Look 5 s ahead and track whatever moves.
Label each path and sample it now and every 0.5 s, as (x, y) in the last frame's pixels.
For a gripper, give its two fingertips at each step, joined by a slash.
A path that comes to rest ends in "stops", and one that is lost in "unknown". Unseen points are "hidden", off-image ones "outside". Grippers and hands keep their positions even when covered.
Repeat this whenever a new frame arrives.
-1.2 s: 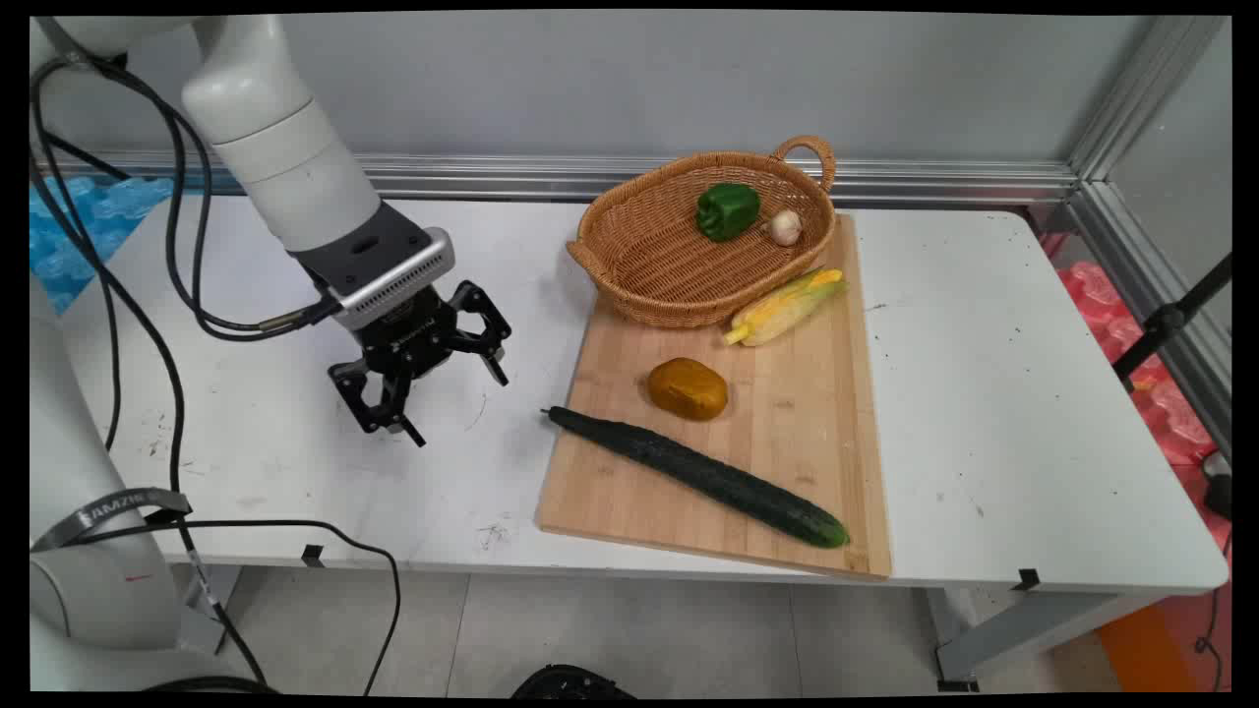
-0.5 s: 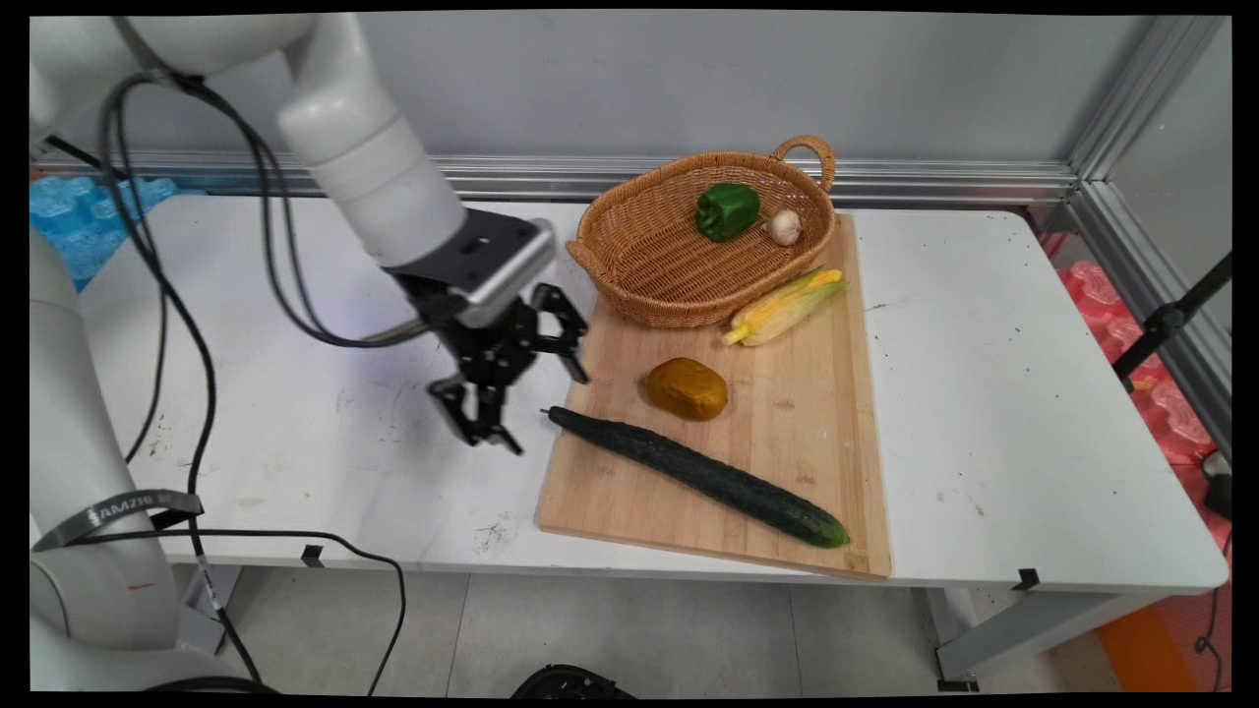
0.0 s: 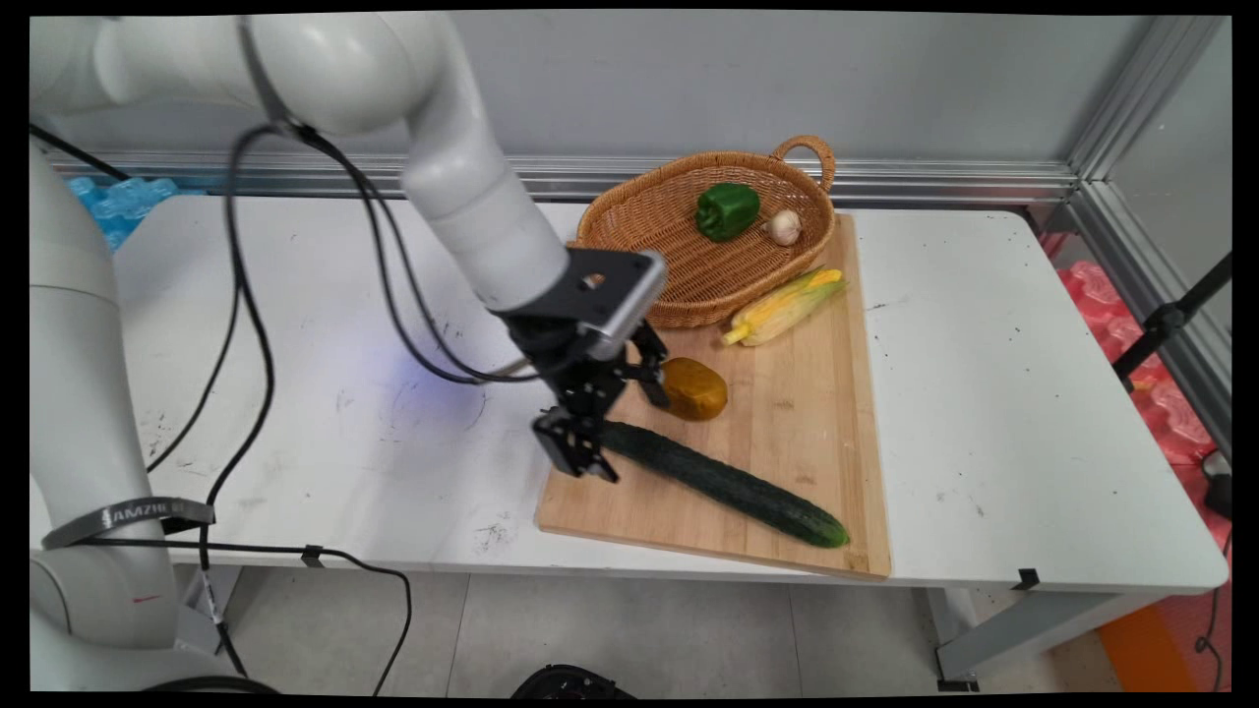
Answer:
long green cucumber: (702, 474) (702, 474) (703, 471) (706, 463) (711, 428) (718, 351) (725, 274) (726, 233) stops
black robot gripper: (614, 480)/(665, 405) (659, 501)/(701, 427) (689, 505)/(720, 441) (695, 483)/(715, 443) (704, 439)/(715, 414) (718, 362)/(724, 339) (732, 285)/(732, 264) (735, 243)/(732, 223) (729, 232)/(725, 212) (723, 235)/(719, 215) (724, 246)/(716, 218)

